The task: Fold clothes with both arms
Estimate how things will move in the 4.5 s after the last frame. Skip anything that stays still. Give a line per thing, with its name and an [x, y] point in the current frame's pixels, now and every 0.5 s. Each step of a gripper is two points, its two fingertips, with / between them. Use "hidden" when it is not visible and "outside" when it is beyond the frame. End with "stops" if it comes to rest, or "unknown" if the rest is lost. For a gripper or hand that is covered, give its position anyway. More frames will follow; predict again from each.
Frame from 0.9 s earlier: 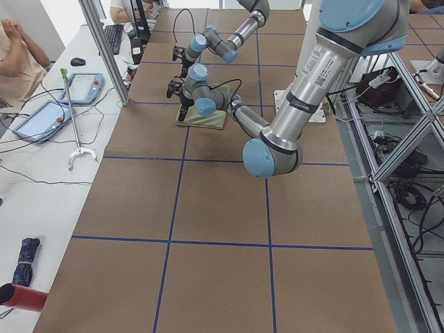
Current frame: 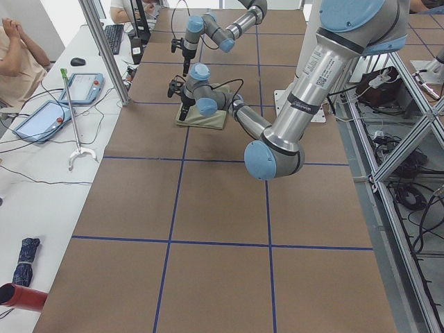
robot's left gripper: [181, 120]/[185, 107] [182, 130]/[189, 116] [168, 164]/[183, 152] [174, 217]/[189, 198] [192, 233]/[201, 209] [200, 235]/[207, 211] stops
robot's right gripper: [184, 77]/[186, 67] [186, 56]/[187, 48] [192, 22]/[189, 15] [209, 9]/[207, 2] [218, 9]/[217, 4] [219, 10]/[218, 4] stops

